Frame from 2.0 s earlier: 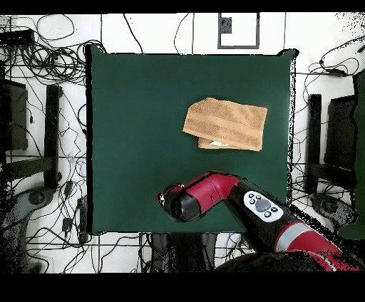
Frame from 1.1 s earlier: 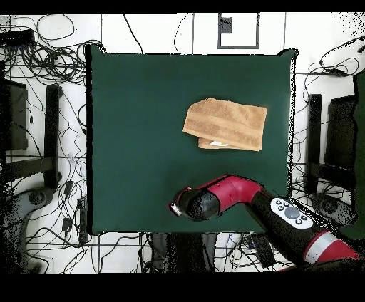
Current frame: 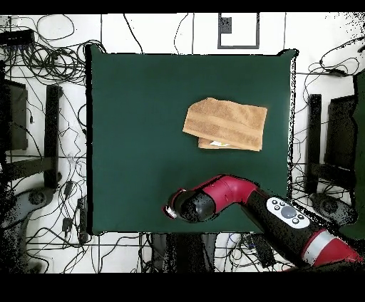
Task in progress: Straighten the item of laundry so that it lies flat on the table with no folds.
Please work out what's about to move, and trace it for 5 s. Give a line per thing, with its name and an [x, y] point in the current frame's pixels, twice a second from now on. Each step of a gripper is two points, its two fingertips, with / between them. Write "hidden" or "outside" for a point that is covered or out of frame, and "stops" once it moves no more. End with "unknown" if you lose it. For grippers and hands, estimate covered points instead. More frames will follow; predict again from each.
gripper: [165, 206]/[173, 198] [167, 205]/[175, 197] [168, 206]/[176, 198] [164, 202]/[171, 194] [158, 201]/[165, 193] [151, 203]/[157, 194] [151, 201]/[158, 192] [156, 198]/[162, 189] [160, 192]/[166, 182] [163, 189]/[169, 179] [166, 184]/[171, 174]

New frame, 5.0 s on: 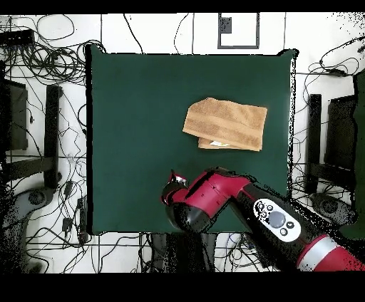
gripper: [166, 184]/[171, 174] [166, 188]/[170, 179] [168, 191]/[171, 181] [172, 187]/[177, 177] [173, 183]/[178, 174] [174, 180]/[179, 170] [180, 175]/[186, 166] stops

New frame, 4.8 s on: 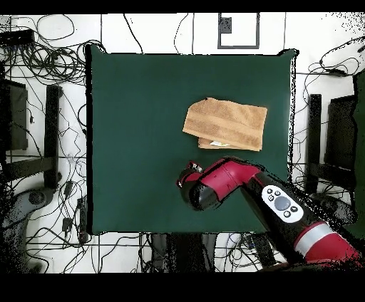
gripper: [182, 173]/[188, 165] [182, 173]/[188, 165] [182, 173]/[188, 165] [181, 175]/[188, 167] [180, 172]/[187, 164] [177, 167]/[183, 159] [183, 155]/[189, 147] [191, 146]/[198, 138] [194, 146]/[200, 137] [192, 150]/[197, 141] [188, 156]/[192, 147]

